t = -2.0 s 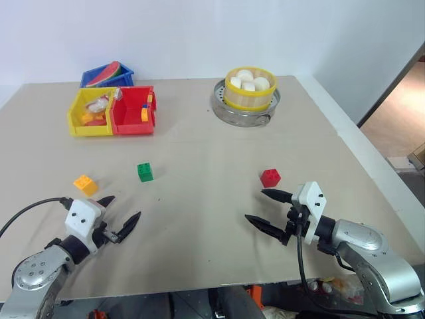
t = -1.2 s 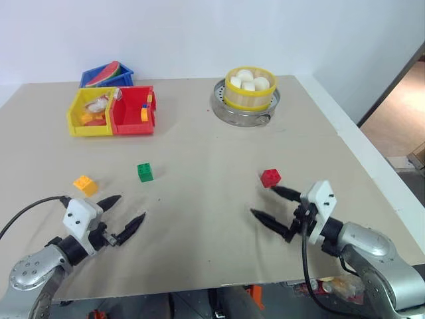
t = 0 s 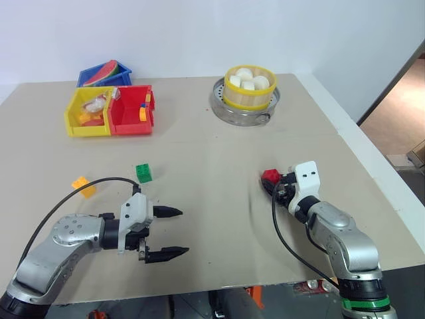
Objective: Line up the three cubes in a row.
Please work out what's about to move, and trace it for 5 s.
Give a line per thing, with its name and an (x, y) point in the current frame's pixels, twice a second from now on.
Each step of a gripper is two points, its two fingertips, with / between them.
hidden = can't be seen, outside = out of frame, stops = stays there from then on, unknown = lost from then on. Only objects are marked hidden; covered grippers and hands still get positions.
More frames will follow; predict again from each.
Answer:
red cube: (271, 178) (241, 156) (213, 196) (216, 198) stops
left gripper: (183, 213)/(189, 249) (163, 204)/(177, 234) (150, 199)/(172, 222) (149, 199)/(171, 221) (139, 184)/(165, 201) (127, 167)/(157, 173) (124, 169)/(155, 169) (126, 171)/(157, 172) (129, 171)/(160, 174) (140, 173)/(156, 175) (143, 174)/(158, 177)
right gripper: (278, 175)/(262, 179) (244, 154)/(233, 163) (213, 188)/(210, 205) (215, 190)/(213, 207) (212, 180)/(214, 209) (214, 171)/(214, 200) (208, 150)/(204, 179) (209, 150)/(205, 179) (212, 152)/(207, 181) stops

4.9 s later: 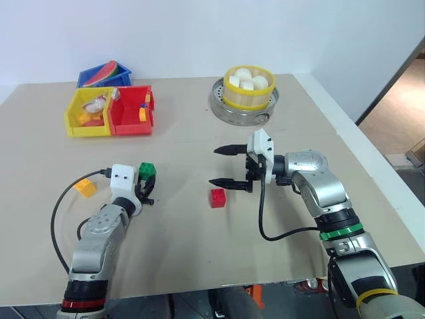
green cube: (147, 171) (166, 180) (188, 199) (188, 206) (186, 205) (185, 204) stops
left gripper: (139, 173)/(155, 175) (161, 180)/(173, 185) (186, 195)/(192, 209) (185, 202)/(191, 215) (185, 197)/(189, 214) (180, 187)/(185, 213) (165, 179)/(172, 209) (105, 168)/(123, 192) (54, 167)/(81, 182) (72, 178)/(94, 193) (81, 186)/(99, 193)
right gripper: (213, 152)/(209, 181) (212, 153)/(209, 183) (214, 156)/(212, 187) (216, 159)/(214, 190) (216, 161)/(214, 193) (217, 163)/(215, 194) (218, 163)/(217, 195) (214, 161)/(213, 193) (210, 159)/(210, 191) (214, 163)/(214, 195) (217, 164)/(217, 196)

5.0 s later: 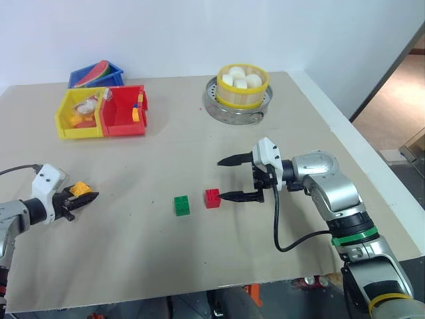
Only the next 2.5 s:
yellow cube: (82, 192) (114, 205) (140, 215) (146, 213) stops
left gripper: (81, 186)/(99, 193) (120, 199)/(129, 210) (151, 209)/(154, 223) (158, 207)/(159, 221) (159, 204)/(162, 221) (154, 195)/(157, 223)

